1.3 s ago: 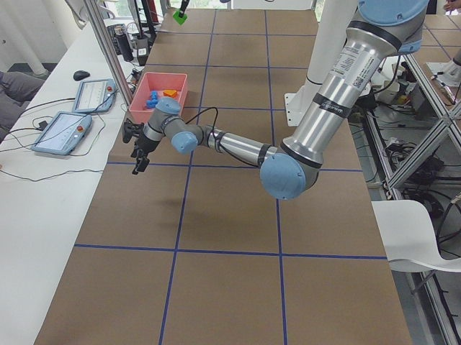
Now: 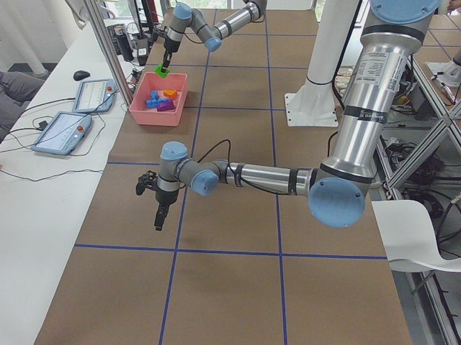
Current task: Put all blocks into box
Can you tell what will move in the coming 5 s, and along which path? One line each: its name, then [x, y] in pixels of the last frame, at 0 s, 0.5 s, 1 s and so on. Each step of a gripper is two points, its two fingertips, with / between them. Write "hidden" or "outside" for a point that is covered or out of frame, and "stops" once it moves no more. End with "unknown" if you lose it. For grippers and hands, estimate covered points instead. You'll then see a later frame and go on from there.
green block: [162, 71] [160, 79] [158, 87] [156, 93] stops
robot's left gripper: [159, 229]/[165, 213] [186, 220]/[193, 202] [205, 217]/[211, 198] [204, 223]/[212, 202] [199, 226]/[205, 203] [200, 229]/[204, 204] [208, 239]/[212, 214] [208, 244]/[212, 219] [204, 259]/[212, 233] [202, 265]/[211, 239] [201, 260]/[207, 233]
robot's right gripper: [162, 71]/[162, 68] [162, 73]/[163, 70] [160, 66]/[161, 59] [173, 38]/[173, 34] [193, 23]/[191, 18] [210, 17]/[208, 12] [219, 8]/[216, 1] [227, 8]/[225, 3] [231, 4]/outside stops

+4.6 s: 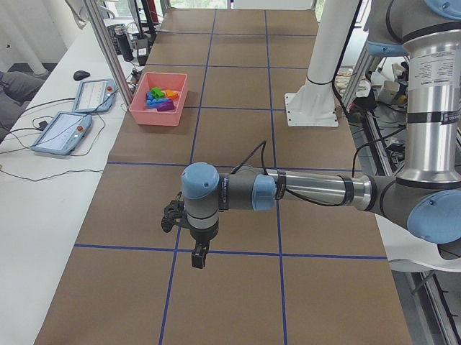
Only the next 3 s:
robot's left gripper: [202, 265]/[210, 238] [201, 259]/[206, 232] [199, 256]/[204, 230] stops

